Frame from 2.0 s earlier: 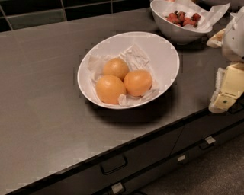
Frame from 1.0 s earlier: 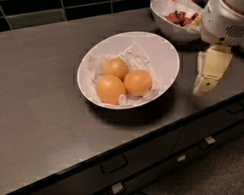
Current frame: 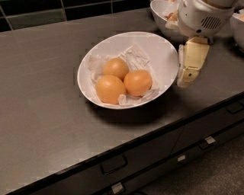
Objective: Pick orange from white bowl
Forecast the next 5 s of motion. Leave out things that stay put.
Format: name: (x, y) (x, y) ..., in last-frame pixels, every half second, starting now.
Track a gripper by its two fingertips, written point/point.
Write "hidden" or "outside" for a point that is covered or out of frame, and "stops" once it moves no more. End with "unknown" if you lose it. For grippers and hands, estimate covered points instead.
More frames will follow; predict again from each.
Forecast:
robot gripper: (181, 85)/(167, 26) (170, 83)/(155, 26) (161, 81)/(147, 33) (156, 80)/(144, 40) (155, 80)/(143, 41) (151, 82)/(139, 45) (149, 84)/(136, 48) (148, 90)/(136, 55) (147, 92)/(135, 59) (145, 94)/(134, 62) (144, 95)/(133, 64)

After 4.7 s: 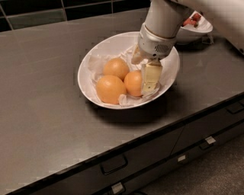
robot gripper: (145, 94)/(133, 62) (144, 95)/(133, 64) (144, 95)/(132, 67) (143, 96)/(132, 68) (142, 97)/(133, 69) (142, 98)/(134, 71) (141, 99)/(133, 73) (141, 100)/(133, 74) stops

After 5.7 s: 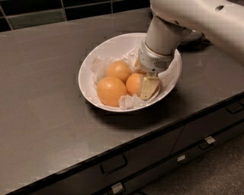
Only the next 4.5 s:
orange: (139, 85) (138, 82) (138, 80) (138, 78) (138, 76) (140, 77) (140, 75) (138, 71) (136, 64) (133, 56)
robot gripper: (143, 99)/(135, 74) (141, 97)/(134, 70) (140, 95)/(133, 67) (139, 93)/(133, 64) (139, 92)/(133, 61) (140, 94)/(135, 62) (139, 93)/(134, 59) (138, 90)/(132, 55) (137, 83)/(130, 47) (136, 76)/(127, 39)

